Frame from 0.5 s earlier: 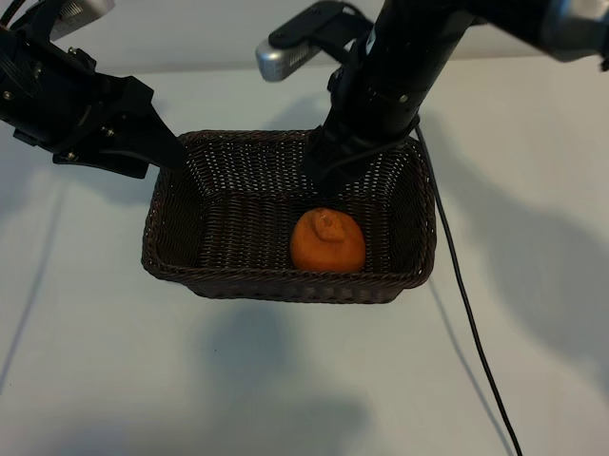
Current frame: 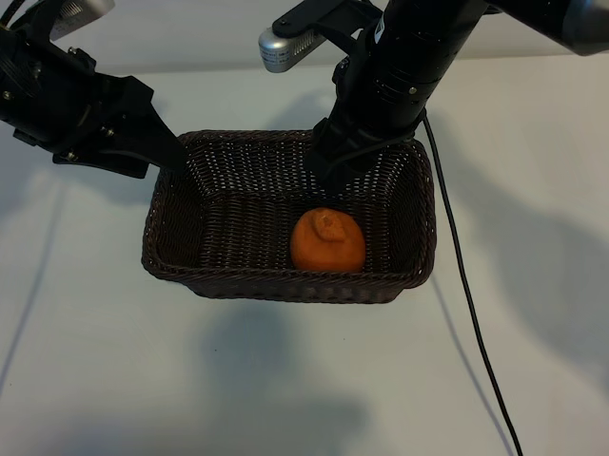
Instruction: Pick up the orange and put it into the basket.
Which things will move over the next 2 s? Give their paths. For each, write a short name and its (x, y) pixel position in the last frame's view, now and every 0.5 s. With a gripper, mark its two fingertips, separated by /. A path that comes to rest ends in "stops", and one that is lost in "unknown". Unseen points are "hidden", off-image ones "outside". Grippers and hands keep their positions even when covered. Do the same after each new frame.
robot's right gripper: (327, 187)/(358, 159) (343, 155)/(374, 127) (422, 136)/(456, 109) (484, 150)/(520, 123) (488, 163)/(523, 136)

